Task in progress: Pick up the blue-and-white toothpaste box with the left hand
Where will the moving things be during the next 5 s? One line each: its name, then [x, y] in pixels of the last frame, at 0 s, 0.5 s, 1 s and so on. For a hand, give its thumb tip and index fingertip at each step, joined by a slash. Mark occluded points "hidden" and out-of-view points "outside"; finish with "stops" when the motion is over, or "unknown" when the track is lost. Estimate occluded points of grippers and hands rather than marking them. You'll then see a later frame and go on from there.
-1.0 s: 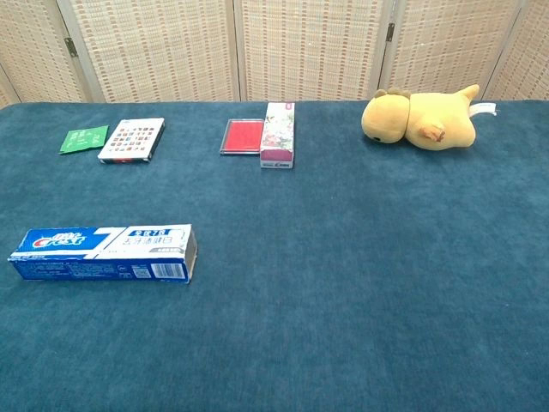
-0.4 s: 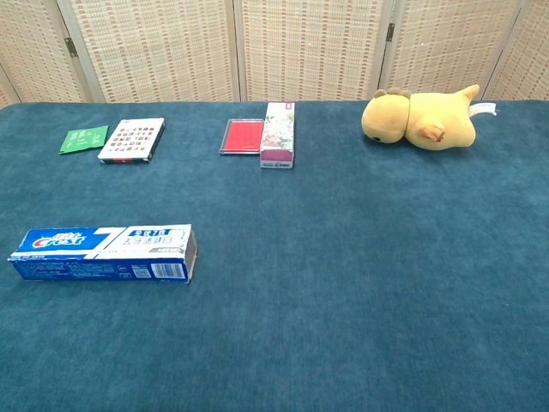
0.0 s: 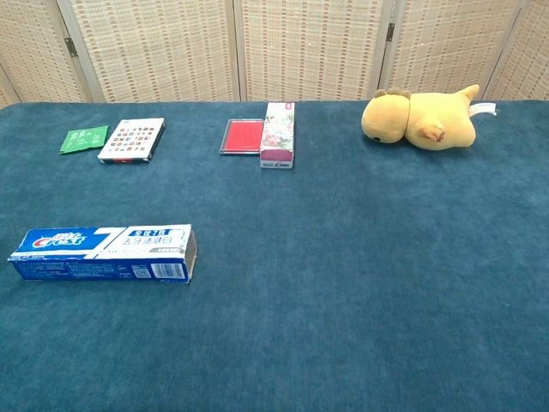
blue-and-white toothpaste box: [105, 253] [105, 253] [105, 253] [105, 253] [104, 251] [89, 234] [114, 209] [80, 184] [46, 141] [10, 89] [35, 103]
blue-and-white toothpaste tube: hidden hidden hidden hidden hidden hidden [142, 226] [148, 228] [153, 225] [144, 233] [144, 232]
left black robot hand: outside [21, 258]/[42, 195] [38, 270]/[60, 208] [51, 272]/[72, 216] [52, 269]/[70, 231] [34, 235]/[57, 195] [64, 200]/[88, 160] [21, 177]/[59, 135] [0, 148]/[39, 100] outside outside

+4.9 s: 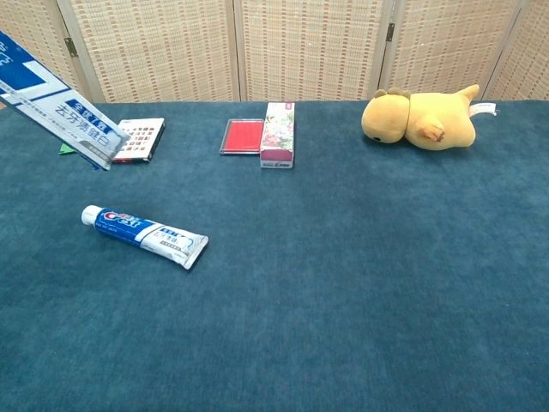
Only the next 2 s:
blue-and-white toothpaste box: [33, 93] [46, 146] [42, 174] [37, 207] [36, 213]
blue-and-white toothpaste tube: [144, 233] [144, 225] [147, 214] [165, 207] [170, 205]
left black robot hand: outside [35, 181]/[57, 112] [9, 173]/[20, 98] outside outside

